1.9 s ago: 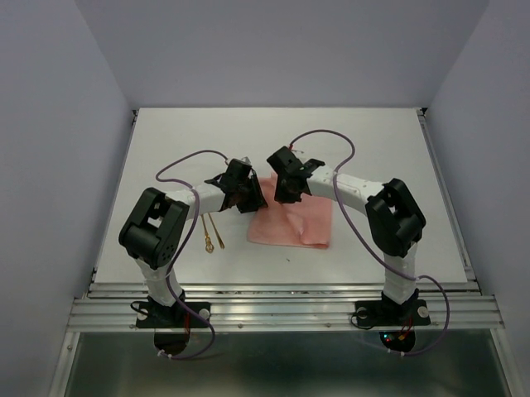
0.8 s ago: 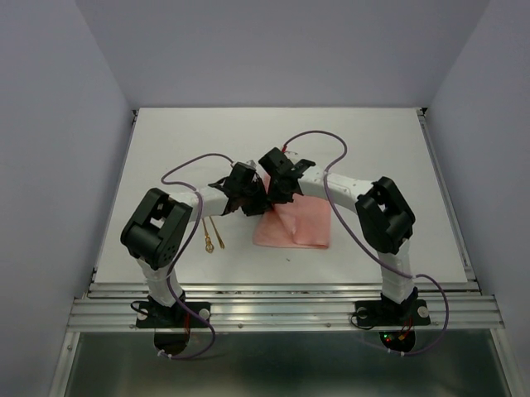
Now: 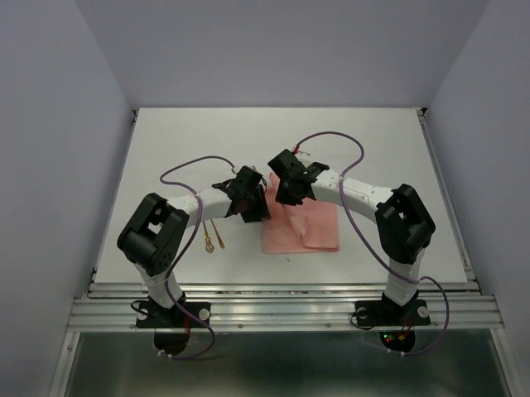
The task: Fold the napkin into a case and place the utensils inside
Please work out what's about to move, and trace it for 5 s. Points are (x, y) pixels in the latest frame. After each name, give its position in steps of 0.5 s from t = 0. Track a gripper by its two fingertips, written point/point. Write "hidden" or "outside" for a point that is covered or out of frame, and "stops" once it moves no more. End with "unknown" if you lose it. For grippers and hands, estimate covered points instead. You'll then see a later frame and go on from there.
robot's left gripper: (261, 219)/(269, 216) (258, 217)/(258, 217) (262, 214)/(262, 214) (264, 214)/(264, 214) (264, 214)/(264, 214) (264, 214)/(264, 214) (262, 215)/(262, 215) (261, 217)/(261, 217) (259, 218)/(259, 218) (251, 219)/(251, 219) (247, 205)/(247, 205)
robot's right gripper: (283, 200)/(283, 200) (283, 202)/(283, 202) (280, 202)/(280, 202) (278, 202)/(278, 202) (272, 202)/(272, 202) (272, 206)/(272, 206) (265, 199)/(276, 202) (295, 211)/(301, 214) (292, 224)/(295, 226) (275, 226)/(278, 226) (272, 217)/(281, 216)

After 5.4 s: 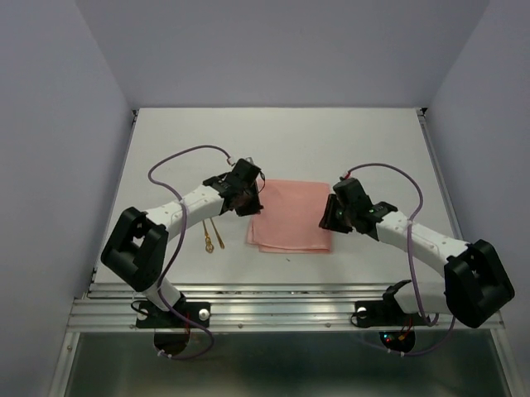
robot's left gripper: (259, 212)/(259, 212) (260, 232)/(260, 232) (259, 234)/(259, 234) (271, 180)/(271, 180) (259, 187)/(259, 187) (258, 190)/(258, 190) (262, 204)/(262, 204) (262, 244)/(262, 244) (269, 256)/(269, 256) (263, 229)/(263, 229) (266, 222)/(266, 222)
robot's right gripper: (318, 225)/(325, 226) (321, 237)/(326, 238) (327, 241)/(332, 243) (332, 193)/(337, 194) (328, 186)/(331, 187) (327, 187)/(330, 188) (311, 232)/(314, 232) (318, 244)/(321, 245) (332, 237)/(337, 238) (325, 227)/(333, 228) (332, 237)/(340, 239)

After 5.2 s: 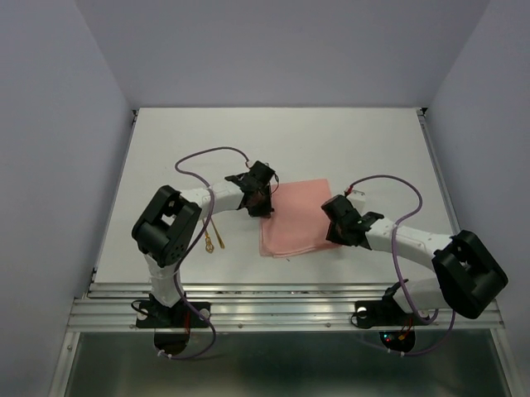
robot's left gripper: (269, 215)/(269, 215) (251, 189)/(251, 189) (212, 178)/(212, 178) (210, 188)/(210, 188) (211, 189)/(211, 189) (212, 192)/(212, 192) (213, 196)/(216, 195) stops
robot's right gripper: (329, 236)/(335, 238) (307, 222)/(315, 224) (248, 239)/(261, 235) (252, 241)/(258, 239) (260, 235)/(260, 235) (291, 203)/(291, 203) (310, 187)/(310, 187) (318, 186)/(318, 186) (317, 182)/(317, 182) stops

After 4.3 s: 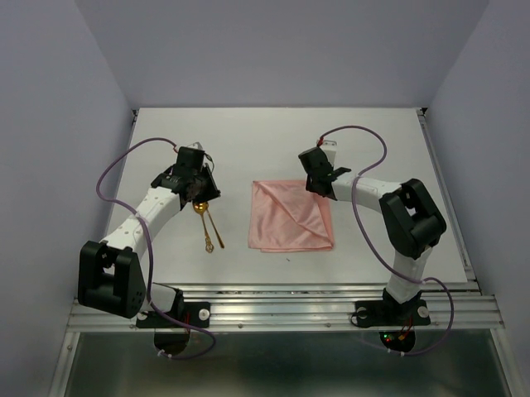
robot's left gripper: (215, 196)/(219, 194) (215, 196)/(219, 195) (216, 199)/(220, 197) (244, 195)/(247, 195) (268, 188)/(268, 188) (271, 187)/(271, 187) (270, 184)/(270, 184) (272, 179)/(272, 179) (273, 187)/(273, 187) (270, 191)/(270, 191) (270, 191)/(270, 191)
robot's right gripper: (318, 183)/(318, 183) (320, 180)/(320, 180) (317, 178)/(326, 179) (325, 182)/(329, 183) (315, 227)/(318, 227) (322, 235)/(325, 235) (328, 238)/(331, 238) (336, 214)/(341, 216) (327, 183)/(339, 187) (323, 189)/(326, 190) (323, 185)/(323, 185)

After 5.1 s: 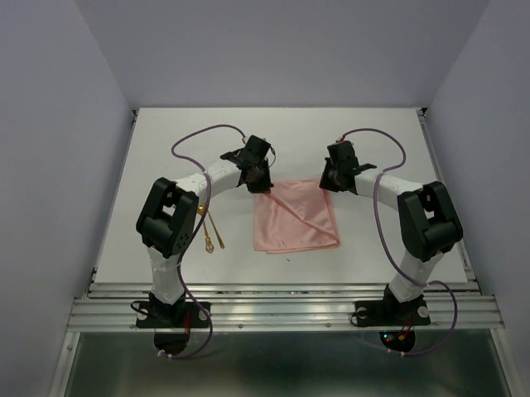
robot's left gripper: (270, 192)/(270, 192) (272, 195)/(272, 195) (271, 195)/(271, 195) (278, 194)/(278, 194) (280, 192)/(280, 192) (275, 187)/(275, 187) (261, 185)/(261, 185) (261, 183)/(261, 183) (272, 194)/(272, 194) (274, 193)/(274, 193) (263, 187)/(263, 187)
robot's right gripper: (323, 185)/(323, 185) (321, 181)/(328, 183) (326, 197)/(331, 198) (326, 220)/(329, 221) (328, 231)/(330, 232) (320, 212)/(322, 212) (305, 211)/(307, 211) (313, 198)/(315, 199) (327, 231)/(329, 232) (329, 225)/(331, 226) (327, 232)/(329, 232)

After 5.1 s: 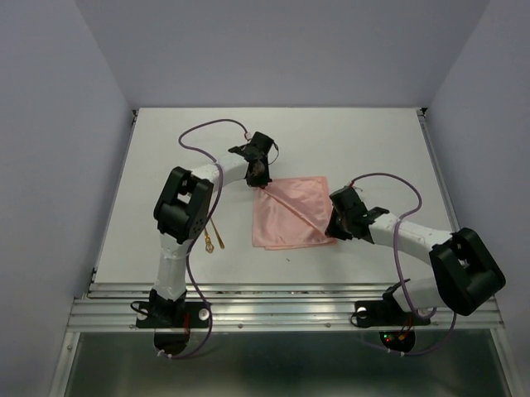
pink napkin: (292, 213) (292, 213) (292, 213) (292, 213) (292, 213) (292, 213) (291, 213) (286, 213) (282, 213) stops
robot's left gripper: (264, 186)/(264, 186) (256, 177)/(256, 177) (230, 195)/(230, 195) (226, 199)/(228, 198) (226, 199)/(229, 198) (226, 199)/(229, 198) (229, 198)/(232, 198) (240, 195)/(244, 195) (297, 215)/(307, 218) (310, 235)/(321, 240) (307, 240)/(316, 245)
robot's right gripper: (327, 231)/(329, 232) (328, 215)/(330, 216) (305, 212)/(309, 213) (318, 202)/(327, 203) (298, 191)/(314, 191) (323, 196)/(337, 199) (336, 222)/(342, 224) (320, 229)/(324, 230) (356, 219)/(364, 223) stops

